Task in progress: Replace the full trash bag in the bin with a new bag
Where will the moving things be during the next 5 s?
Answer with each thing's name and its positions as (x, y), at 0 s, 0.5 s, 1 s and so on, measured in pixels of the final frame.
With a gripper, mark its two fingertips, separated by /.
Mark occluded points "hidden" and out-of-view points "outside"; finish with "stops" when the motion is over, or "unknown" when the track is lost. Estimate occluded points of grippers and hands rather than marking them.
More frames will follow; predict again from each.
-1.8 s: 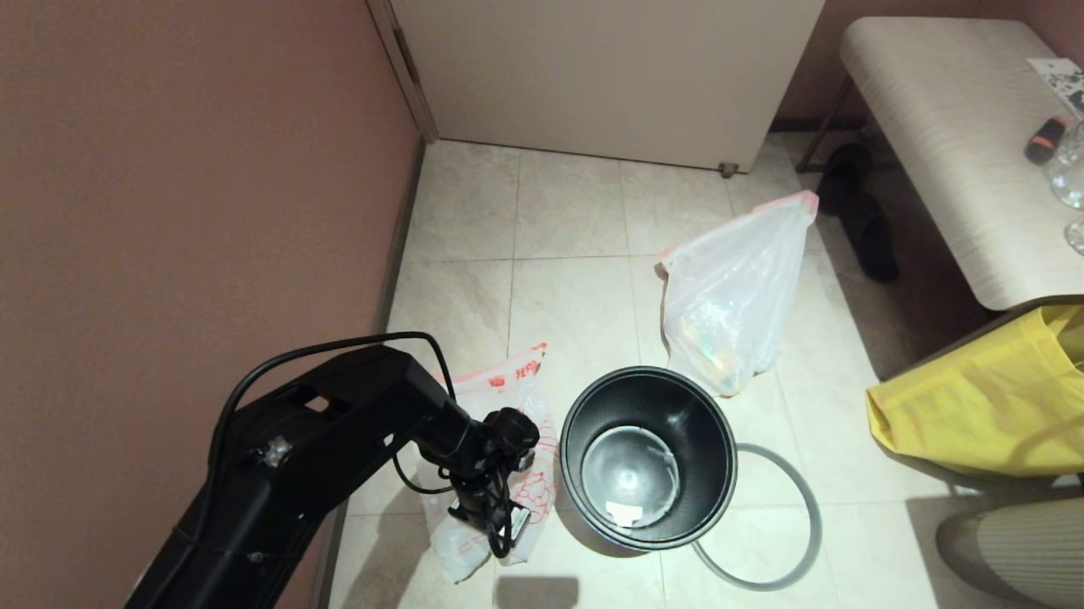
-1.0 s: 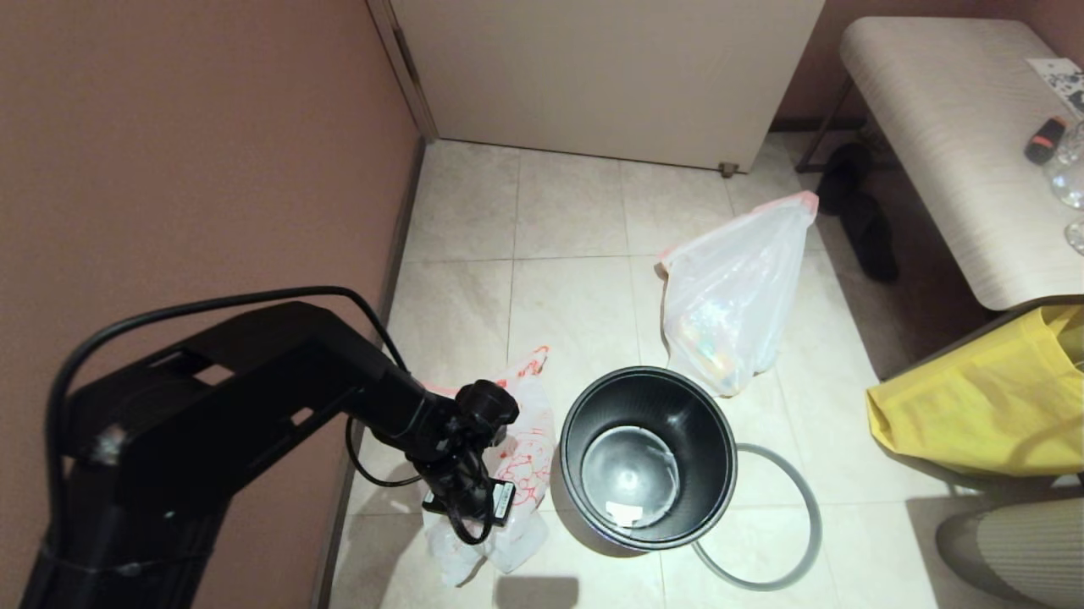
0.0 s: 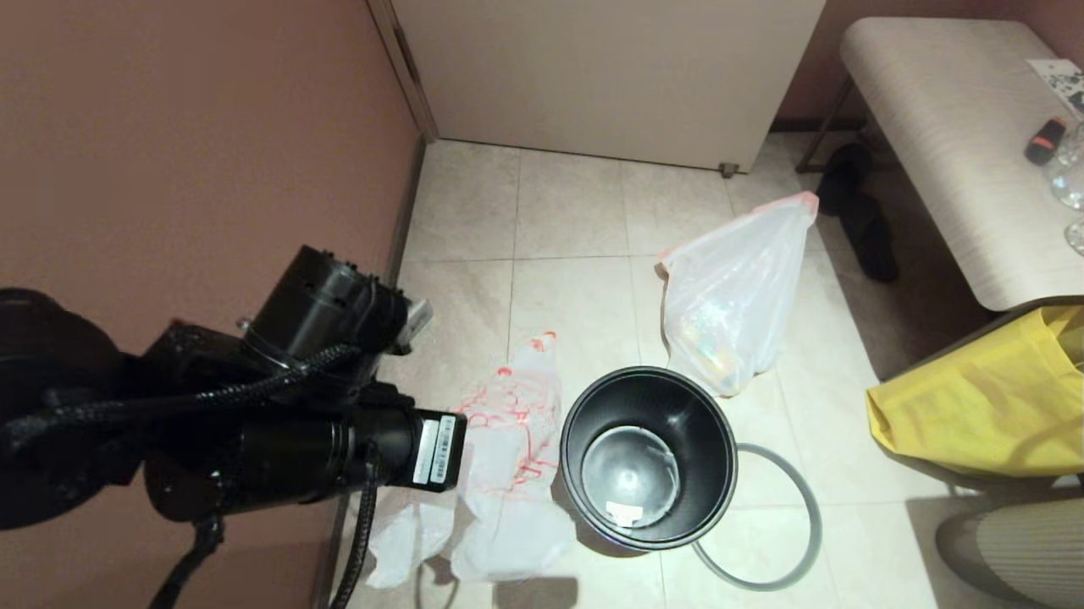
white plastic bag with red print: (484, 474) (537, 440) (589, 407) (611, 411) (628, 421) (632, 431) (628, 435) (623, 438) (614, 440) (605, 441) (605, 442)
robot's left gripper: (445, 437)/(446, 437) (476, 366)/(477, 366) (563, 338)/(565, 338) (647, 396)/(648, 397) (669, 421)/(670, 422) (658, 457)/(659, 458) (657, 450)/(658, 451) (641, 433)/(672, 454) (620, 420)/(678, 444) (573, 391)/(577, 392) (507, 394)/(508, 393)

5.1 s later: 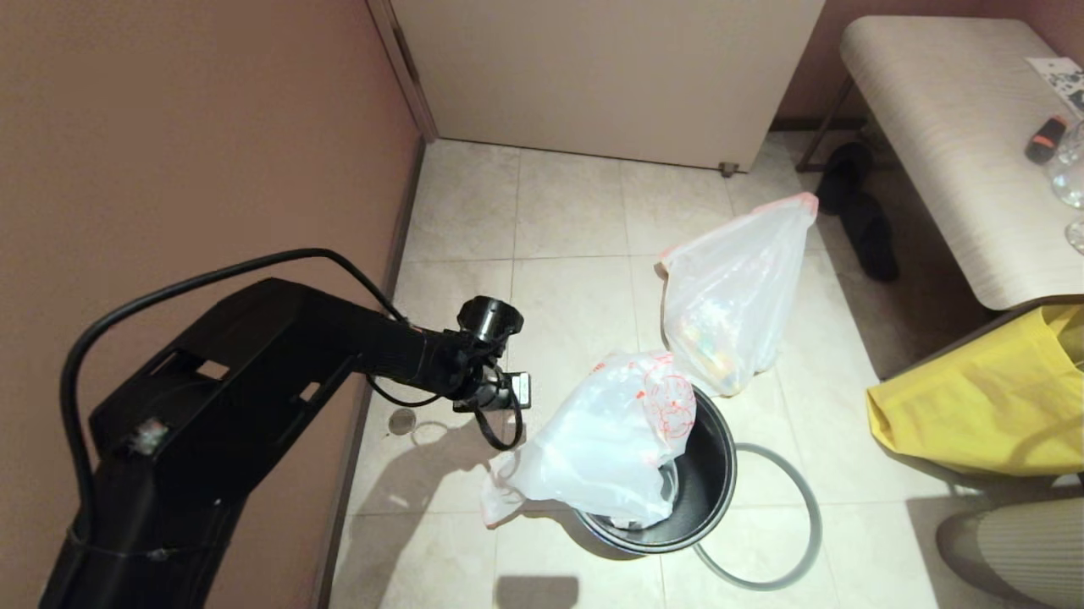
robot's left gripper: (505, 398)/(506, 398) (482, 436)/(517, 435) (438, 485)/(491, 493) (441, 447)/(487, 481) (457, 465)/(500, 512) (491, 454)/(531, 505) (514, 440)/(541, 471) (526, 443)/(527, 444) (543, 436)/(544, 437) (575, 481)/(576, 482) (620, 451)/(621, 453)

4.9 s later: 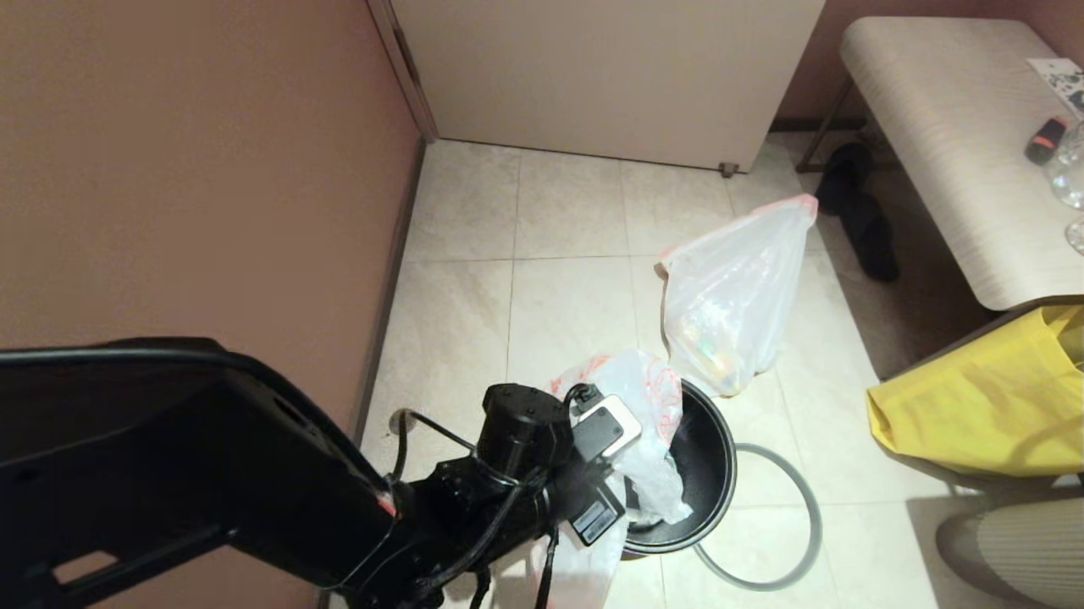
white plastic bag with red print: (610, 460) (619, 461) (629, 462) (634, 458) (640, 454) (622, 463) (602, 474) (600, 472) (604, 465) stops
robot's left gripper: (612, 457)/(613, 458) (668, 434)/(669, 435) (714, 437)/(715, 438) (719, 429)/(720, 430) (713, 410)/(744, 436) (702, 402)/(764, 447) (668, 409)/(722, 446) (569, 440)/(570, 441) (472, 455)/(474, 454) (478, 482)/(496, 484) (496, 486)/(541, 514)

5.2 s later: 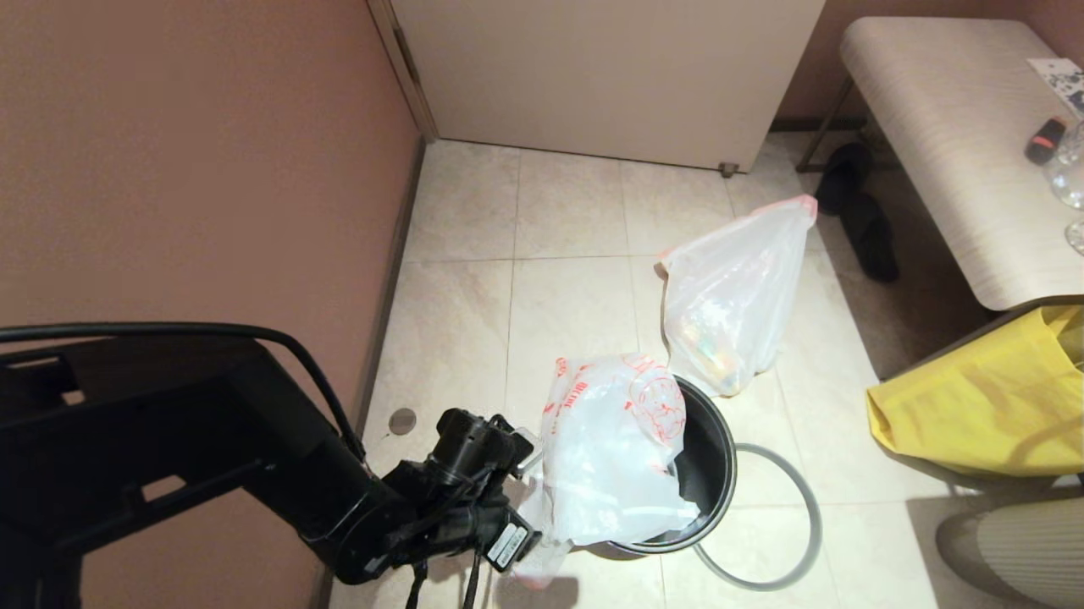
white plastic bag with red print: (606, 462) (606, 462) (607, 460) (614, 449) (628, 431) (620, 436) (636, 436) (658, 434) (647, 431) (637, 426) (632, 425)
robot's left gripper: (491, 490)/(534, 533) (531, 476)/(568, 539) (540, 482)/(571, 552) (557, 471)/(577, 509) (575, 469)/(575, 470) (601, 432)/(602, 433) (679, 374)/(680, 375) (741, 394)/(743, 395) (756, 433)/(757, 434) (694, 433)/(695, 434) (681, 458)/(682, 459)

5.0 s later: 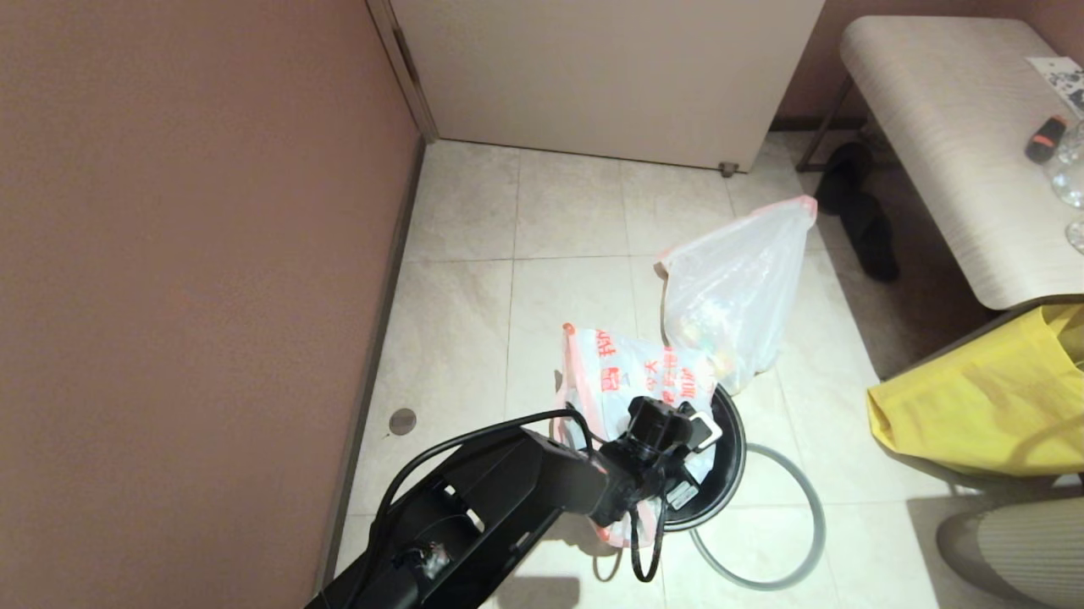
robot's left gripper: (681, 458)/(682, 459) (709, 443)/(710, 444) (709, 438)/(710, 439) (712, 425)/(713, 426) (693, 473)/(704, 490) (688, 446)/(721, 491) (690, 443)/(741, 498) (676, 456)/(725, 496) (586, 471)/(588, 471) (503, 459)/(504, 459) (480, 433)/(481, 433)
robot's right gripper: outside outside outside outside outside outside outside outside outside outside (816, 460)/(818, 460)

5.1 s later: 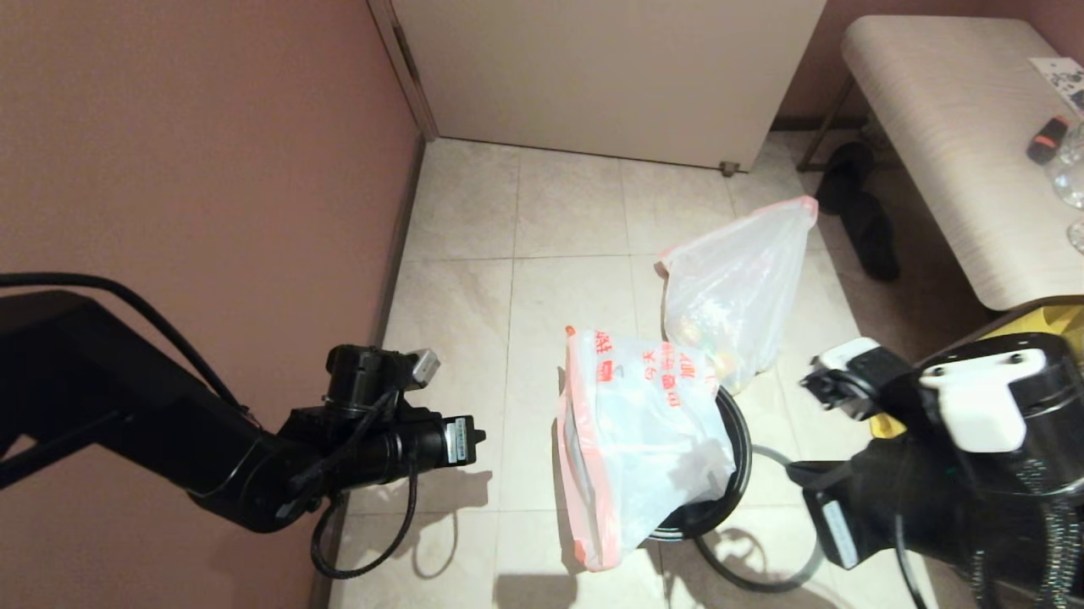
robot's left gripper: (477, 435)/(478, 435) (473, 433)/(474, 433) (470, 449)/(471, 450) (450, 435)/(451, 435) (426, 383)/(427, 384) (417, 364)/(418, 364) (416, 361)/(417, 361) (416, 361)/(417, 361) (422, 368)/(423, 368) (484, 421)/(485, 421) (538, 441)/(539, 440)
robot's right gripper: (789, 464)/(791, 463) (670, 494)/(672, 493) (614, 498)/(616, 497) (602, 487)/(603, 486) (590, 505)/(613, 485) (590, 513)/(629, 463) (605, 493)/(646, 436) (636, 474)/(656, 444) (678, 433)/(679, 432) (722, 395)/(724, 394) (712, 373)/(713, 373)

